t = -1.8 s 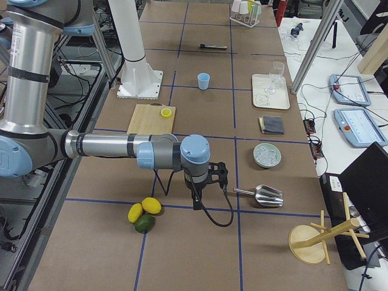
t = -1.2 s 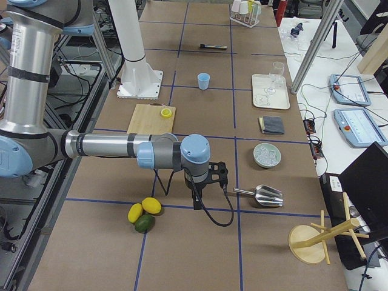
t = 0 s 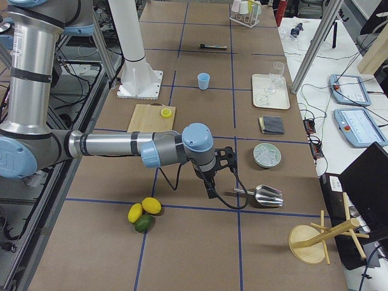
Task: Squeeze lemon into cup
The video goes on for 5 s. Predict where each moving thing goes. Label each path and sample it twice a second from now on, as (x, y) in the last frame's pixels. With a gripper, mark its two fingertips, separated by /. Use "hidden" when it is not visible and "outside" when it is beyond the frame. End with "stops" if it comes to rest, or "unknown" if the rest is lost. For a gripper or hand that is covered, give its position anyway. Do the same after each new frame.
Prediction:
robot's left gripper: outside outside outside (230, 4)/(226, 9) (228, 7)/(224, 13) outside/(223, 2) outside stops
robot's right gripper: (208, 174)/(212, 195) (212, 169)/(215, 189) (217, 156)/(221, 176) (216, 134)/(218, 152) (205, 110)/(206, 126) (194, 111)/(197, 126) (186, 108)/(188, 122) (179, 101)/(178, 115) (173, 96)/(173, 107) (170, 102)/(169, 113) (169, 104)/(168, 115)

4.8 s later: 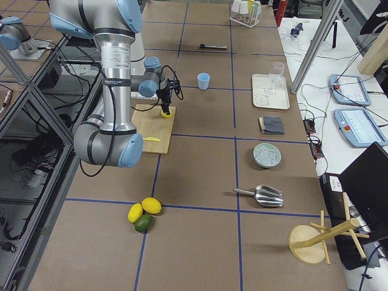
yellow lemon slice: (166, 112) (166, 112) (166, 112) (166, 112) (166, 112) (166, 112) (167, 112) (168, 108) (169, 104) (170, 100) (178, 88)
robot's right gripper: (170, 104)/(169, 115) (168, 106)/(168, 116) (168, 108)/(167, 118) (168, 109)/(167, 118) (168, 109)/(167, 118) (168, 110)/(167, 117) (168, 109)/(167, 116) (167, 106)/(167, 113) (168, 102)/(167, 108) (170, 99)/(170, 104) (177, 85)/(176, 90)

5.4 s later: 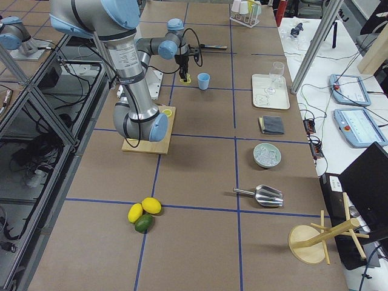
yellow lemon slice: (186, 79) (194, 75) (203, 71) hidden hidden hidden hidden hidden hidden hidden hidden
robot's left gripper: outside outside outside outside outside outside outside outside outside outside (229, 13)/(228, 17)
robot's right gripper: (186, 77)/(185, 82) (198, 69)/(198, 74) (207, 67)/(206, 71) (207, 69)/(206, 73) (204, 69)/(203, 74) (204, 68)/(203, 74) (212, 71)/(212, 80) (225, 95)/(229, 105) (225, 139)/(233, 153) (206, 178)/(208, 197) (196, 185)/(196, 206)

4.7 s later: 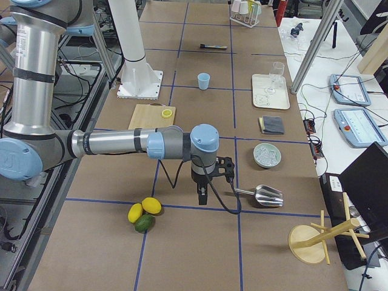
metal muddler with black tip: (213, 47) (213, 47) (213, 47) (213, 47) (213, 47) (213, 47) (217, 44) (223, 40) (224, 39) (222, 40) (220, 42)
robot's left gripper: outside/(230, 4) (227, 20)/(226, 24) (222, 37)/(222, 41) (221, 44)/(221, 48) (221, 46)/(221, 49) (220, 48)/(219, 50) (219, 48)/(219, 50) (228, 41)/(227, 43) (240, 33)/(238, 35) (241, 24)/(237, 25) (226, 36)/(222, 37)
robot's right gripper: (201, 182)/(202, 202) (196, 185)/(196, 207) stops

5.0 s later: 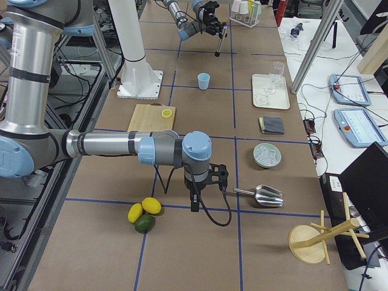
metal muddler with black tip: (221, 41) (214, 48) (207, 55) (205, 60) (204, 65) (204, 68) (203, 67) (203, 66) (208, 60) (214, 54) (220, 45)
robot's left gripper: (227, 35)/(223, 37) (216, 43)/(212, 44) (208, 49)/(203, 50) (209, 54)/(204, 55) (207, 60)/(202, 61) (207, 63)/(203, 64) (206, 64)/(202, 65) (206, 60)/(202, 61) (213, 53)/(208, 53) (221, 51)/(216, 52) (228, 46)/(225, 46)

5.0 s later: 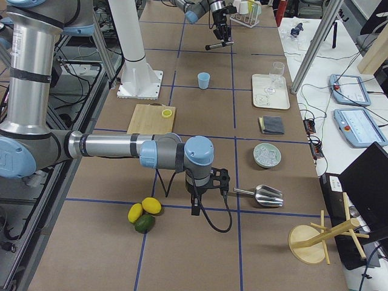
metal muddler with black tip: (219, 45) (220, 42) (221, 38) (222, 36) (220, 41) (218, 43) (217, 44) stops
robot's left gripper: (228, 46)/(225, 47) (230, 37)/(229, 38) (230, 34)/(229, 36) (228, 35)/(228, 38) (227, 40)/(227, 43) (224, 45)/(224, 47) (222, 46)/(222, 49) (222, 46)/(222, 49) (224, 39)/(223, 47) (230, 21)/(229, 28) outside/(230, 0)
robot's right gripper: (196, 190)/(195, 212) (196, 191)/(195, 212) (196, 192)/(195, 213) (197, 192)/(196, 214) (199, 197)/(198, 219) stops

